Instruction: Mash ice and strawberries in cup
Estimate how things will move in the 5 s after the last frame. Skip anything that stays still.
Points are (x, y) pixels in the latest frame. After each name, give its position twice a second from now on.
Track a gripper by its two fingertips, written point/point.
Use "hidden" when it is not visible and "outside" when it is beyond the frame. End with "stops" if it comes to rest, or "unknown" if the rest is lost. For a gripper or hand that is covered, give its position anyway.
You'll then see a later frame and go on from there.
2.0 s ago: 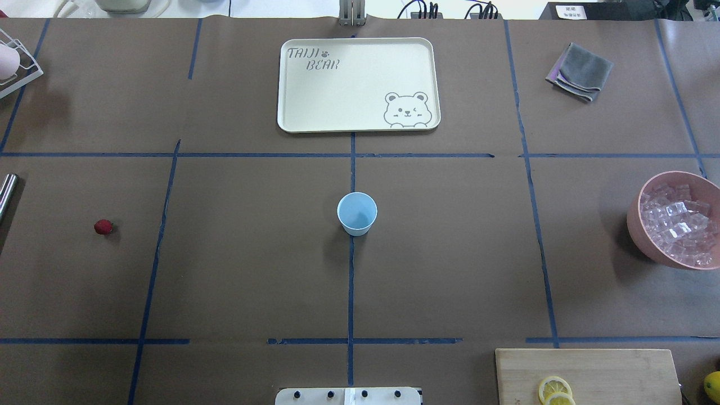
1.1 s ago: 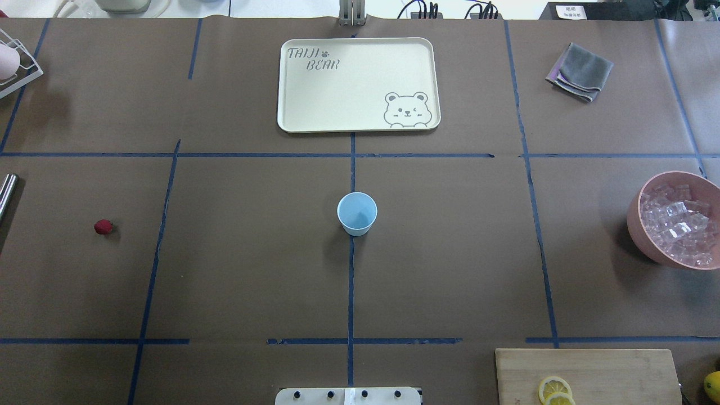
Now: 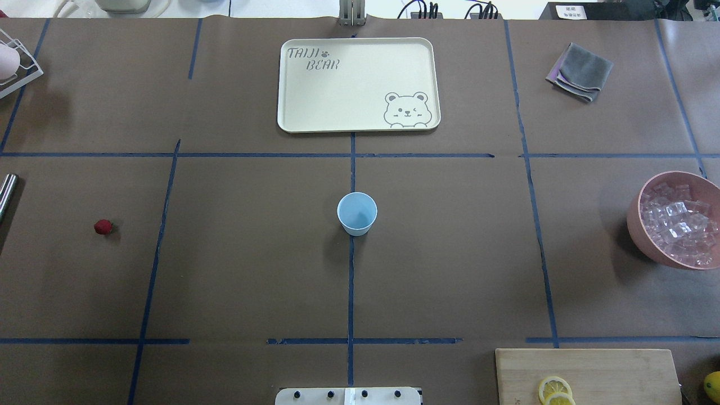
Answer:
clear ice cube: (679, 230) (679, 230) (679, 230) (679, 230) (680, 230) (681, 231) (683, 233) (679, 231) (626, 215) (547, 194) (486, 193)
robot's right gripper: outside (705, 206)/outside (669, 210)/(709, 224) (663, 217)/(701, 236) (662, 224)/(699, 242) (668, 226)/(699, 241) (673, 229)/(689, 237) (672, 227)/(684, 233) (655, 214)/(666, 220) (551, 182)/(561, 190) (417, 183)/(427, 192)

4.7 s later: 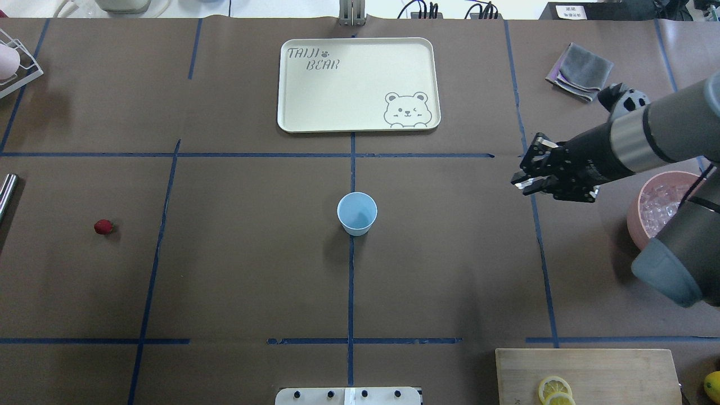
clear ice cube: (522, 187) (469, 197) (416, 206) (362, 216) (357, 220) stops
robot's right gripper: (507, 180)/(517, 188) (389, 190)/(398, 199) (356, 198)/(365, 206) (349, 196)/(367, 212) (389, 174)/(420, 203) (544, 174)/(582, 192) (657, 214)/(699, 210) (698, 230)/outside (691, 230)/outside (684, 232)/(716, 214) (686, 233)/(714, 218)

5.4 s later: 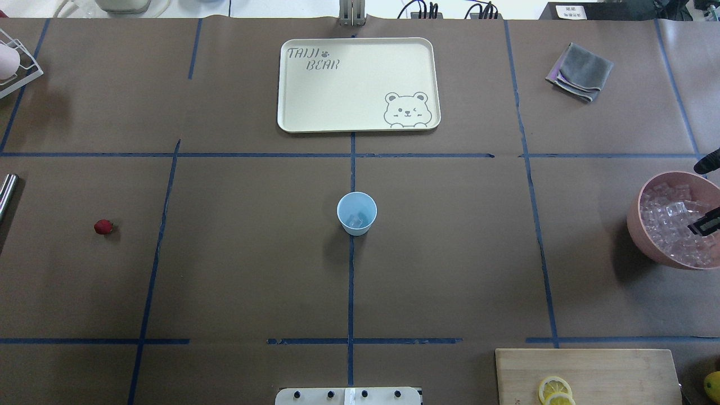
clear ice cube: (693, 230) (679, 226) (666, 223) (627, 219) (467, 212) (388, 207) (363, 210) (361, 216) stops
robot's right gripper: (691, 230)/(705, 223) (692, 226)/(701, 221) (679, 224)/(688, 219) (595, 208)/(604, 207) (457, 211)/(467, 213) (373, 203)/(383, 207) (359, 206)/(370, 210) (348, 204)/(382, 215) (438, 200)/(473, 211) (593, 206)/(630, 204) (675, 215)/(715, 202)

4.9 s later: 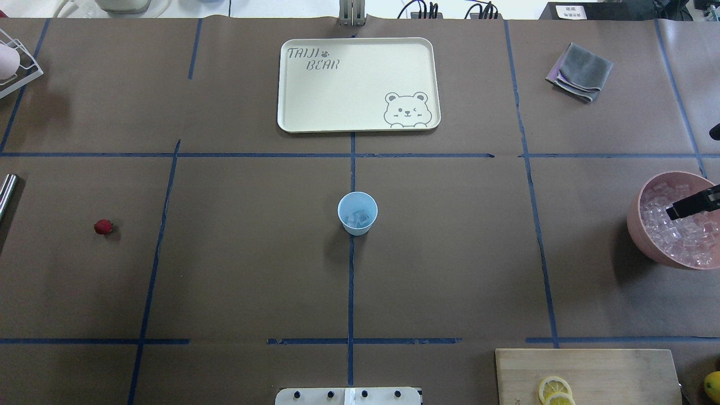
clear ice cube: (665, 219) (665, 219) (665, 219) (665, 219) (664, 220) (663, 220) (663, 220) (667, 217) (650, 206) (564, 194) (428, 201)
robot's right gripper: (671, 215)/(712, 202) (683, 219)/outside (676, 215)/(712, 199) (668, 219)/(703, 204) (665, 220)/(697, 206) (663, 222)/(694, 208) (660, 220)/(685, 208) (665, 216)/(673, 212) (649, 205)/(657, 202) (554, 191)/(563, 191) (416, 200)/(426, 203)

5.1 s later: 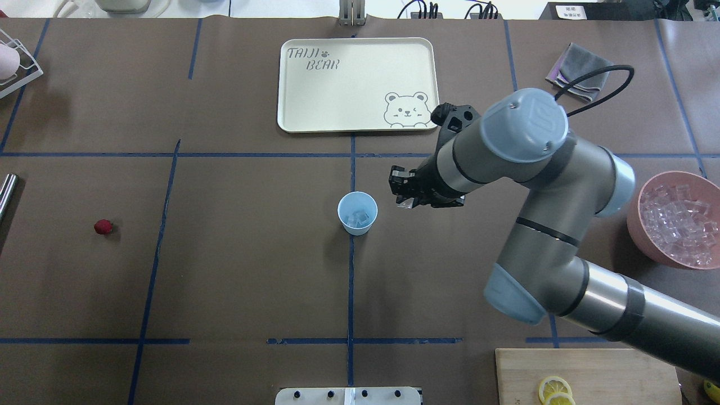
clear ice cube: (405, 202) (369, 205) (361, 209) (358, 213) stops
red strawberry: (105, 227) (105, 227) (105, 227) (105, 227) (105, 227) (105, 227) (105, 227) (105, 227) (105, 227) (140, 216) (248, 198)
robot's left gripper: outside outside outside outside outside/(26, 180) (63, 203)/(102, 210) (77, 215)/(118, 221) (82, 220)/(121, 227) (89, 223)/(120, 228) (135, 215)/(148, 217) (258, 194)/(271, 192)
robot's right gripper: (401, 198)/(411, 202) (362, 197)/(372, 200) (357, 202)/(373, 207) (351, 182)/(393, 197) (460, 172)/(501, 187) (539, 182)/(581, 191) (545, 184)/(587, 193) stops

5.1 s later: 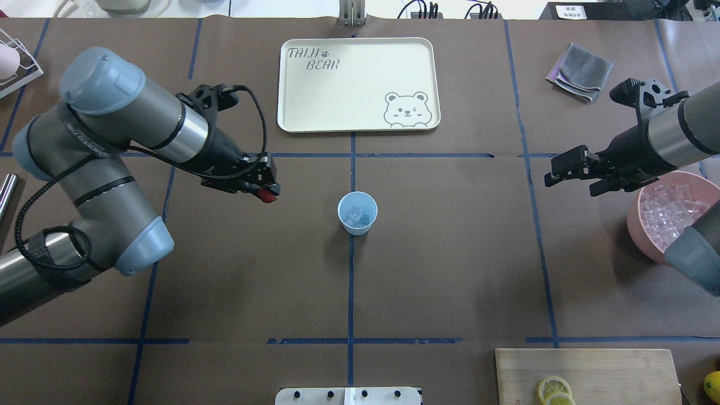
red strawberry: (267, 195) (322, 202) (362, 211) (359, 219) (352, 219) stops
robot's left gripper: (278, 195)/(292, 192) (354, 203)/(368, 200) (359, 205)/(373, 203) (347, 207)/(371, 203) (328, 203)/(356, 198) (203, 181)/(228, 177) (58, 163)/(84, 166) outside/(20, 173) outside/(11, 184) outside/(17, 195) outside/(18, 200)
robot's right gripper: (547, 182)/(589, 191) (548, 182)/(590, 191) (549, 182)/(590, 191) (549, 182)/(590, 191) (554, 184)/(595, 193) (591, 183)/(632, 189) (627, 181)/(669, 185) stops

